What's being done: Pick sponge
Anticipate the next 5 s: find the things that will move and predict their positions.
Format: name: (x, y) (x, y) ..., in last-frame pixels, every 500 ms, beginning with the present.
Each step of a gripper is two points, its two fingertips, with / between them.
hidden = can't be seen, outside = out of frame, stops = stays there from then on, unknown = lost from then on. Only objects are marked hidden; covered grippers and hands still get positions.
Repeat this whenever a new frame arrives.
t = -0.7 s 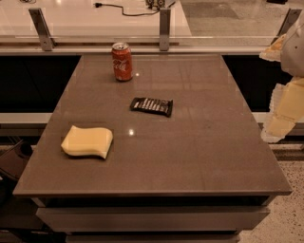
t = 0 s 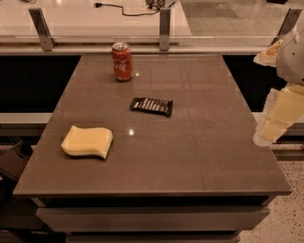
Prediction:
robot gripper: (255, 60)/(258, 142) (220, 77)/(220, 157) (185, 94)/(181, 171) (170, 98)/(159, 168) (161, 98)/(147, 165) (153, 99)/(138, 165) (142, 103)/(128, 167) (132, 107)/(117, 170) (122, 112)/(108, 173) (114, 116)/(99, 175) (104, 117)/(88, 177)

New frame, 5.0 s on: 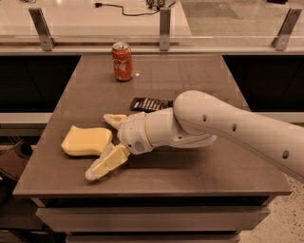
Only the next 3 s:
yellow sponge: (87, 141) (85, 143) (83, 144) (82, 145) (83, 143) (87, 135) (95, 120)
robot gripper: (104, 117)/(88, 177) (96, 125)/(84, 165) (92, 130)/(83, 159) (90, 131)/(82, 156) (91, 128)/(83, 153) (95, 121)/(87, 145) (103, 106)/(95, 131)

